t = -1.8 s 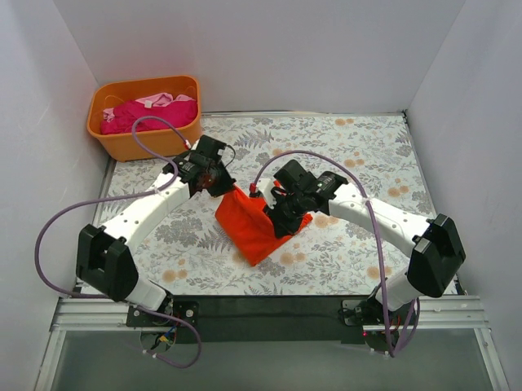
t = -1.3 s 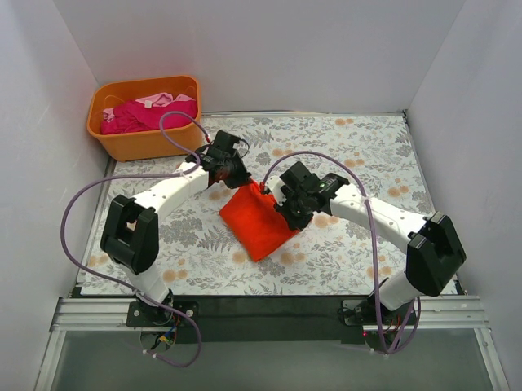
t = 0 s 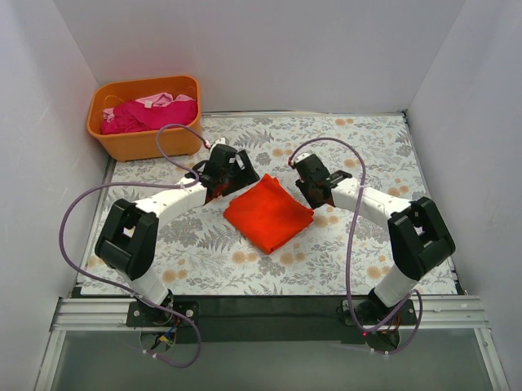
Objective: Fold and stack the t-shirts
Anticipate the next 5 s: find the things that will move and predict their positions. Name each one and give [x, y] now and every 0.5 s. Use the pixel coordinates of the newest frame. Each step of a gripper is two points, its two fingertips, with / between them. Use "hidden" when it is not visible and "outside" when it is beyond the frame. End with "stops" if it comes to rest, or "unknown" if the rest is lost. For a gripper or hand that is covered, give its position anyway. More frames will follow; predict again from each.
orange t-shirt: [268, 214] [268, 215] [272, 218] [277, 222] stops
robot's left gripper: [239, 187]/[259, 178] [225, 217]/[248, 208] [247, 244]/[269, 233] [230, 200]/[254, 194] [240, 199]/[258, 199] [250, 200]/[253, 200] [235, 206]/[243, 203] [232, 224]/[246, 216] [243, 239]/[256, 231] [255, 238]/[258, 236] [247, 249]/[259, 237]
robot's right gripper: [315, 201]/[323, 196] [312, 217]/[322, 216] [314, 211]/[324, 210] [312, 201]/[321, 200] [306, 202]/[313, 201] [307, 198]/[307, 198] [298, 187]/[301, 186] [282, 191]/[289, 187] [290, 212]/[298, 208] [303, 206]/[312, 203] [299, 212]/[307, 209]

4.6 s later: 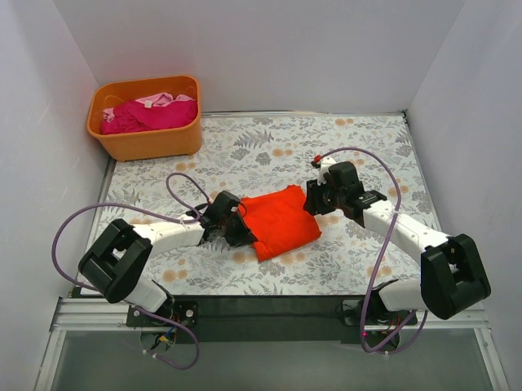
orange t-shirt: [280, 222] [279, 224] [280, 224] [275, 221] [271, 219] [269, 217] stops
robot's left gripper: [255, 242]/[258, 240] [244, 248]/[258, 234] [262, 231]/[268, 225] [256, 241]/[260, 236] [247, 192]/[258, 185] [250, 193]/[260, 187] [216, 172]/[239, 159] [172, 202]/[198, 186] [170, 215]/[196, 199] [191, 219]/[215, 201] [222, 233]/[241, 212]
robot's right gripper: [304, 207]/[313, 204] [297, 215]/[305, 213] [293, 231]/[297, 231] [293, 232]/[297, 233] [284, 177]/[288, 177] [290, 187]/[294, 189] [271, 194]/[281, 188] [242, 245]/[249, 231] [241, 247]/[243, 242] [248, 234]/[249, 233] [247, 229]/[247, 228]

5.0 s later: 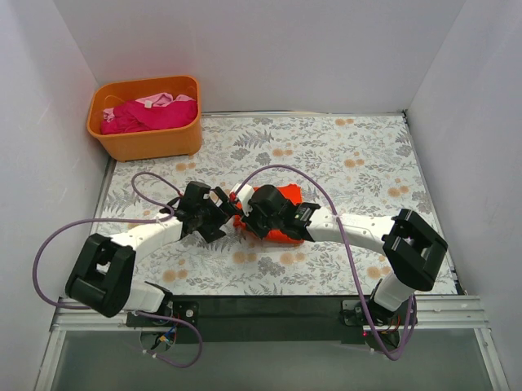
orange t-shirt: [270, 214] [262, 214] [223, 208] [157, 194] [140, 195] [139, 195] [135, 195] [130, 193] stops
robot's left gripper: [225, 234]/[244, 213] [249, 227]/[255, 222] [204, 209]/[207, 207] [140, 195]/[144, 194] [110, 191]/[127, 190] [115, 189]/[139, 176] [139, 210]/[156, 197] [132, 206]/[151, 192] [118, 153]/[141, 134] [126, 187]/[154, 172] [105, 223]/[131, 204]
robot's right gripper: [246, 228]/[246, 227] [241, 231]/[242, 229] [249, 233]/[263, 216] [275, 231]/[293, 212] [280, 237]/[298, 218] [282, 231]/[301, 213] [284, 228]/[304, 210] [286, 230]/[306, 212] [309, 196]/[342, 183] [358, 184]/[397, 181] [363, 189]/[403, 185]

